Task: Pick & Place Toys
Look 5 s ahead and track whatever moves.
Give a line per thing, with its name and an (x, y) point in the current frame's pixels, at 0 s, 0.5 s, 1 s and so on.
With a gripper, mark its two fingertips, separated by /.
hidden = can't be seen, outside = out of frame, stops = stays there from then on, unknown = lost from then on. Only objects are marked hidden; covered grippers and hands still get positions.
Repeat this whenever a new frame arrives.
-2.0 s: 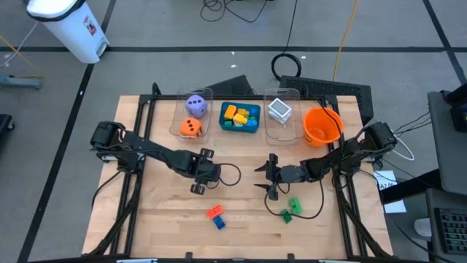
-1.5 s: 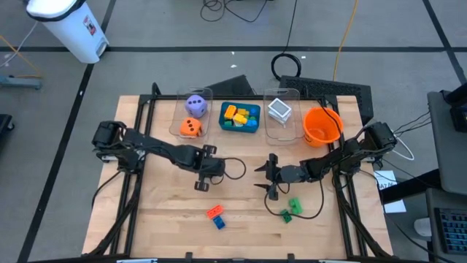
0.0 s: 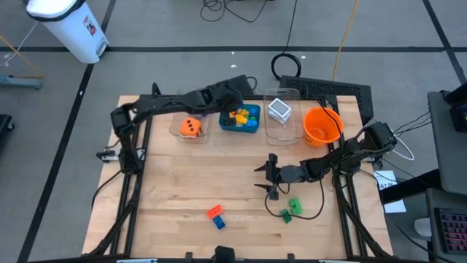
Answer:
robot's left gripper: (236, 101)/(236, 101) (234, 100)/(234, 100) (232, 100)/(233, 104) (232, 99)/(234, 108) (229, 103)/(231, 113) (221, 121)/(221, 132) (217, 152)/(216, 164) (214, 189)/(214, 202) (217, 203)/(216, 216) (212, 203)/(212, 215) (210, 197)/(210, 209)

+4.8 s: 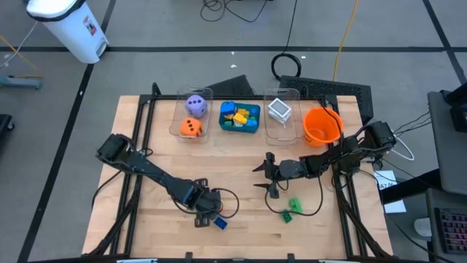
red-orange toy brick: (215, 210) (217, 207) (218, 204) (220, 199) hidden hidden (230, 118) stops
robot's left gripper: (209, 199)/(210, 211) (213, 199)/(212, 206) (214, 197)/(213, 204) (216, 190)/(216, 196) (224, 170)/(223, 176) (227, 128)/(227, 134) (224, 113)/(224, 118) stops

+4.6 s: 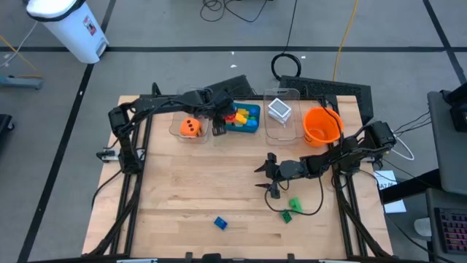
robot's left gripper: (223, 113)/(224, 121) (223, 113)/(225, 122) (222, 111)/(224, 121) (204, 107)/(207, 118) (205, 145)/(204, 157) (208, 164)/(208, 177) (216, 181)/(213, 194) (220, 178)/(218, 190) stops
robot's right gripper: (254, 185)/(254, 172) (254, 185)/(254, 172) (254, 185)/(254, 172) (254, 185)/(254, 173) (257, 190)/(255, 178) (275, 197)/(275, 184) (274, 211)/(279, 203) (294, 208)/(302, 202) (297, 203)/(306, 197) (299, 203)/(305, 198) (296, 205)/(301, 201)

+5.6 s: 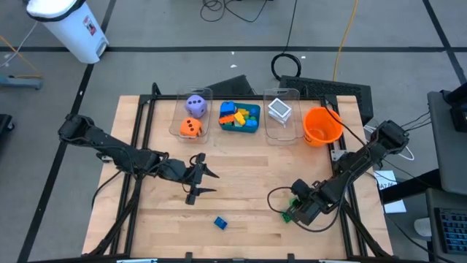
light green toy brick: (296, 206) (294, 207) (293, 207) (291, 197) (271, 177) (260, 137) (246, 117) (244, 105) stops
robot's right gripper: (296, 204)/(300, 200) (298, 202)/(299, 201) (296, 204)/(296, 204) (293, 199)/(293, 199) (273, 179)/(273, 179) (259, 139)/(259, 139) (245, 121)/(245, 121) (244, 106)/(244, 106) (246, 108)/(246, 108) (245, 109)/(245, 109) (241, 111)/(244, 107)

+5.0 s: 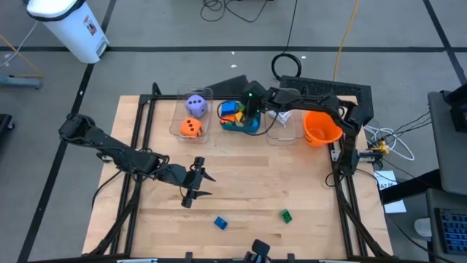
robot's right gripper: (241, 111)/(244, 107) (243, 113)/(247, 107) (241, 108)/(246, 102) (231, 130)/(234, 124) (253, 182)/(255, 173) (268, 221)/(271, 212) (280, 212)/(286, 205) (281, 218)/(287, 211) (284, 215)/(289, 210) (284, 214)/(289, 209) (282, 207)/(283, 205)

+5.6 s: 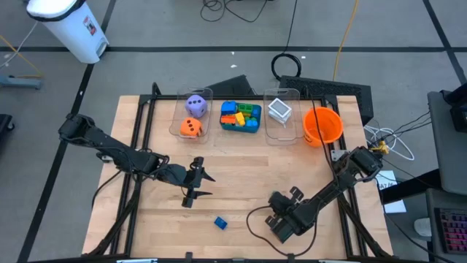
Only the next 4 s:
dark green toy brick: hidden hidden (255, 153) (249, 132) (248, 117) stops
robot's left gripper: (216, 181)/(213, 194) (216, 181)/(213, 193) (216, 181)/(213, 194) (216, 181)/(213, 194) (216, 181)/(213, 194) (217, 181)/(214, 194) (217, 181)/(214, 194) (217, 181)/(213, 194) (220, 194)/(216, 205)
robot's right gripper: (277, 201)/(277, 200) (273, 197)/(273, 197) (263, 176)/(263, 176) (250, 138)/(250, 138) (247, 123)/(247, 123) (249, 125)/(249, 125) (249, 124)/(249, 123) (248, 124)/(250, 122) (237, 149)/(239, 143)

